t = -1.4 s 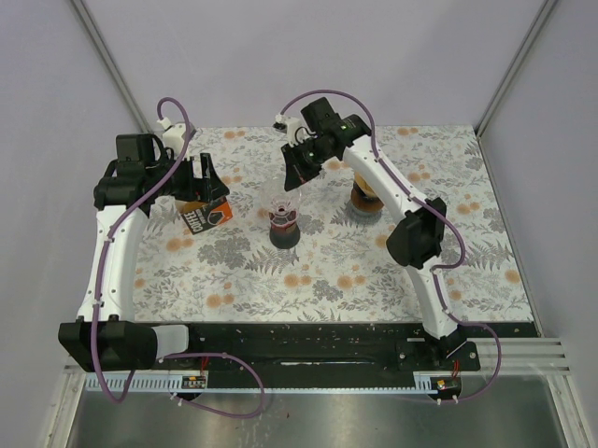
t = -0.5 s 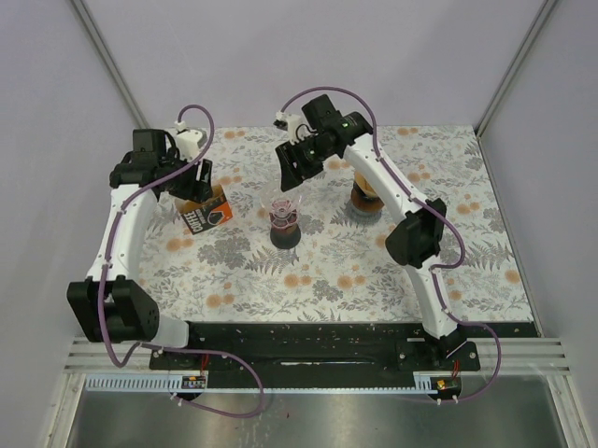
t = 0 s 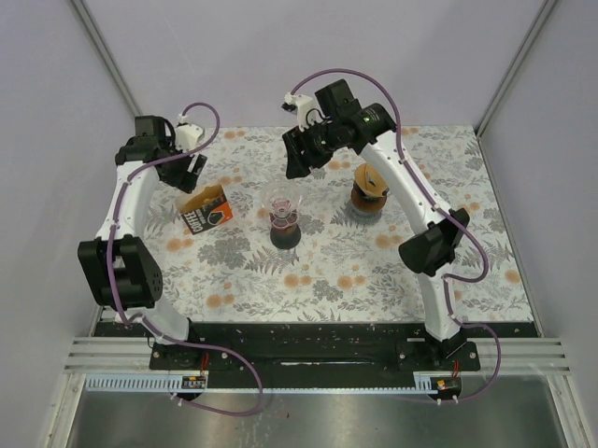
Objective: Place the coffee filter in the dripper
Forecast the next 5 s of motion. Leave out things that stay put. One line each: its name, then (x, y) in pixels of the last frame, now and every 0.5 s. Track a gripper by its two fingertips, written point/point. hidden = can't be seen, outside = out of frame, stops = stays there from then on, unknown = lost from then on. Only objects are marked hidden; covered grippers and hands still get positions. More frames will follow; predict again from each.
orange coffee filter box: (205, 210) (206, 205) (207, 200) (213, 198) (225, 202) (220, 203) (217, 203) stops
brown paper coffee filter: (203, 204) (204, 200) (205, 196) (210, 194) (220, 198) (218, 197) stops
robot's left gripper: (171, 175)/(194, 186) (187, 194)/(189, 195) (192, 200)/(192, 200) (190, 198)/(190, 198) (203, 202)/(203, 202) (202, 199)/(202, 199) stops
robot's right gripper: (288, 177)/(301, 167) (290, 174)/(303, 163) (280, 174)/(295, 163) (244, 177)/(259, 163) (224, 173)/(230, 169) (222, 170)/(228, 166) (220, 176)/(227, 171) (219, 177)/(226, 172) (218, 178)/(227, 172) (218, 189)/(225, 184) (224, 181)/(224, 181)

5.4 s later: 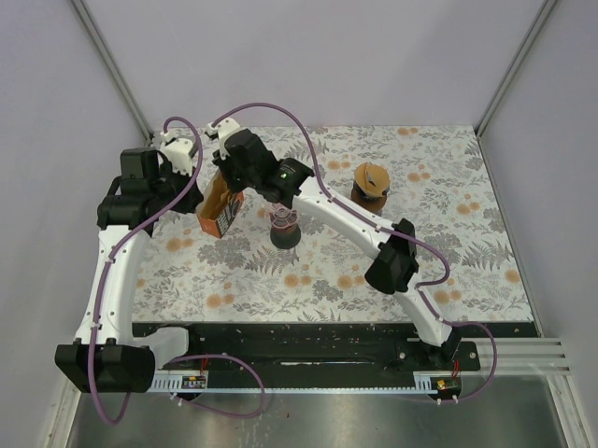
orange coffee filter box: (220, 205) (217, 205) (216, 213) (215, 221) (213, 223) (212, 218) stops
brown paper coffee filter: (217, 199) (216, 199) (217, 201) (218, 204) (227, 197) (251, 181) (269, 174) (273, 173) (276, 170) (273, 169) (270, 169)
robot's left gripper: (202, 197)/(202, 197) (203, 197)/(203, 197) (205, 199)/(205, 199) (202, 209)/(202, 209) (198, 211)/(198, 211) (193, 210)/(193, 210) (186, 206)/(208, 210) (184, 179)/(212, 187) (233, 160)/(259, 184) (253, 166)/(266, 176) (256, 168)/(260, 171)
robot's right gripper: (224, 177)/(226, 175) (222, 183)/(230, 178) (226, 190)/(226, 190) (225, 190)/(225, 190) (227, 175)/(227, 175) (251, 160)/(251, 160) (273, 154)/(273, 154) (277, 153)/(277, 153) stops

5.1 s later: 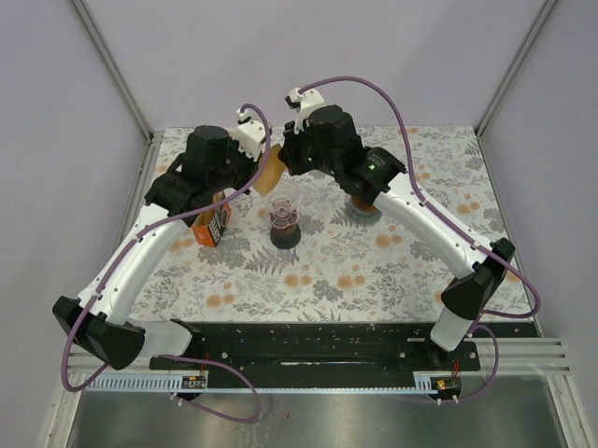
brown paper coffee filter: (270, 170) (270, 174) (274, 178) (280, 190) stops
robot's left gripper: (258, 169)/(259, 170) (263, 173)/(263, 173) (262, 173)/(262, 173) (261, 187)/(263, 188) (257, 186)/(270, 192) (265, 186)/(265, 186) (267, 190)/(267, 190) (267, 190)/(267, 190) (259, 187)/(269, 190) (233, 172)/(256, 177) (239, 194)/(259, 194)
robot's right gripper: (281, 154)/(281, 154) (277, 163)/(287, 160) (287, 172)/(287, 172) (291, 190)/(291, 190) (286, 191)/(286, 191) (288, 196)/(293, 194) (288, 175)/(300, 170) (278, 180)/(278, 180) (280, 192)/(280, 192) (280, 202)/(280, 202) (282, 206)/(282, 206)

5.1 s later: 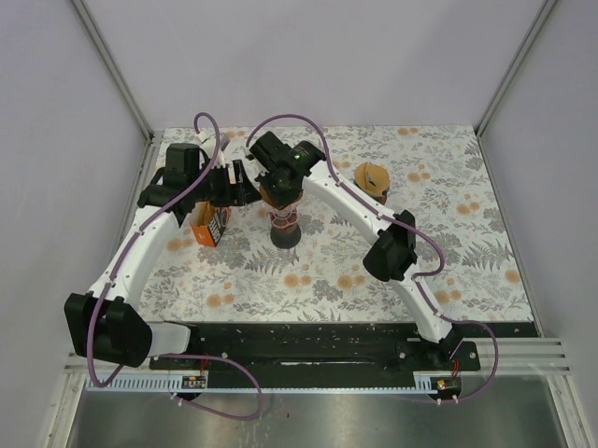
robot's left gripper: (241, 196)/(261, 196) (248, 195)/(262, 193) (257, 196)/(261, 195) (256, 195)/(260, 194) (251, 195)/(262, 194) (248, 191)/(260, 191) (246, 191)/(258, 190) (218, 165)/(237, 166) (150, 167)/(183, 162) (152, 192)/(183, 186) (161, 206)/(190, 198)
robot's right gripper: (282, 206)/(282, 206) (282, 209)/(282, 209) (279, 210)/(279, 210) (275, 199)/(275, 199) (274, 204)/(274, 204) (275, 206)/(275, 206) (277, 194)/(277, 194) (321, 141)/(337, 135) (436, 145)/(471, 152) (444, 176)/(475, 186) (437, 193)/(467, 203)

